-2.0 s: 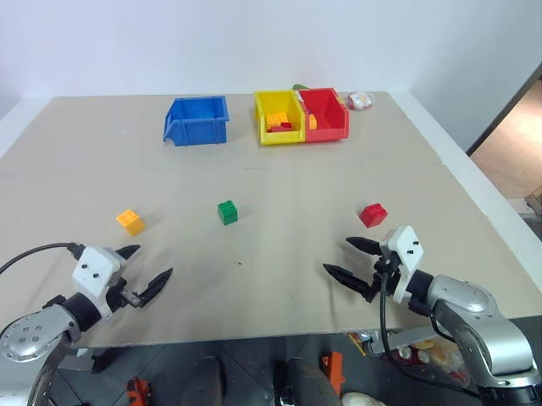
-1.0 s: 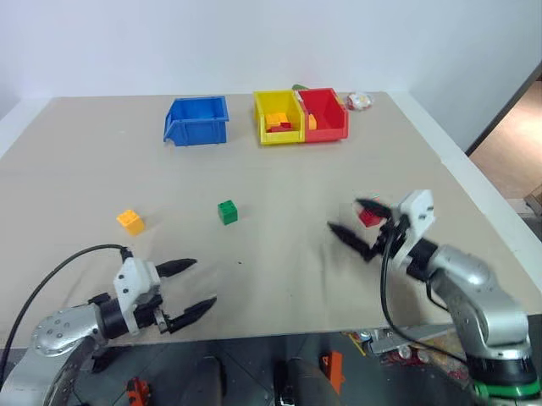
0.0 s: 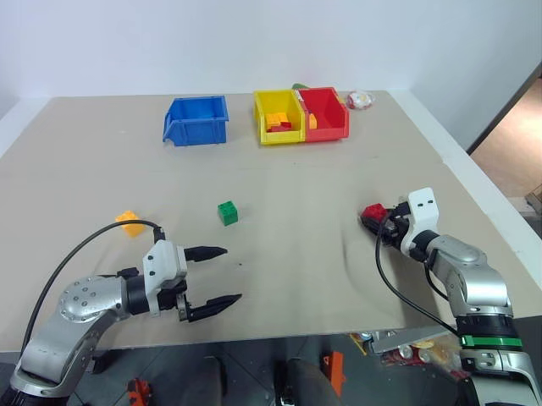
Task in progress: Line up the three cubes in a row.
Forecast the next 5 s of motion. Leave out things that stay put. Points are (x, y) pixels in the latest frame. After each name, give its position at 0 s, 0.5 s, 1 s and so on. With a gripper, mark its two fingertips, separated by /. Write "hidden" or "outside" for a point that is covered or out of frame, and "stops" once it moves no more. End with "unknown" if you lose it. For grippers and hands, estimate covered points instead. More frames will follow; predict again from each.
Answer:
red cube: (373, 215) (336, 206) (285, 233) (287, 238) (289, 244) stops
green cube: (227, 212) (224, 212) (224, 212) (224, 212) (224, 212) (224, 212) (224, 212) (224, 212) (232, 224) (250, 252) (250, 253)
left gripper: (228, 250)/(242, 294) (222, 251)/(238, 293) (212, 250)/(232, 287) (202, 234)/(226, 266) (192, 218)/(219, 245) (186, 197)/(213, 221) (209, 193)/(226, 218) (217, 199)/(232, 219) (227, 216)/(239, 231) (248, 242)/(258, 261) (248, 243)/(257, 263)
right gripper: (375, 210)/(360, 217) (340, 199)/(324, 214) (283, 222)/(279, 244) (282, 215)/(280, 242) (281, 208)/(280, 241) (279, 203)/(280, 240) (278, 197)/(278, 235) (280, 190)/(277, 228) (281, 188)/(277, 226) (282, 189)/(278, 226) (284, 194)/(282, 232)

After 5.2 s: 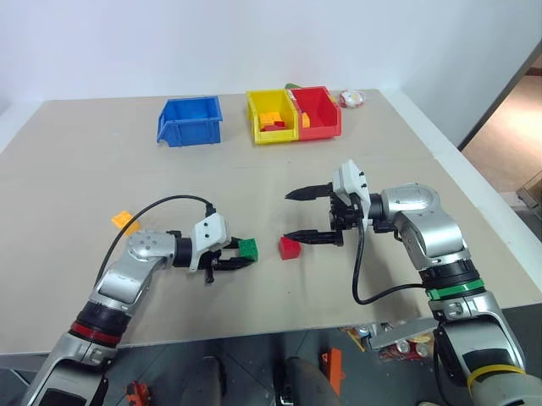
yellow cube: (126, 224) (125, 224) (124, 224) (124, 224) (124, 224) (123, 224) (137, 228) (197, 250) (199, 260) stops
left gripper: (246, 241)/(254, 261) (247, 238)/(255, 265) (205, 211)/(223, 242) (112, 190)/(145, 209) (105, 206)/(134, 224) (115, 216)/(138, 234) (135, 219)/(151, 231) (200, 240)/(209, 259) (203, 250)/(211, 270) (202, 249)/(209, 275) (193, 234)/(201, 270)
right gripper: (285, 197)/(284, 235) (287, 205)/(288, 244) (286, 204)/(288, 243) (282, 202)/(285, 241) (278, 192)/(278, 231) (275, 184)/(272, 221) (276, 184)/(274, 222) (279, 189)/(277, 227) (278, 192)/(278, 230) (280, 194)/(279, 231) (282, 189)/(280, 227)

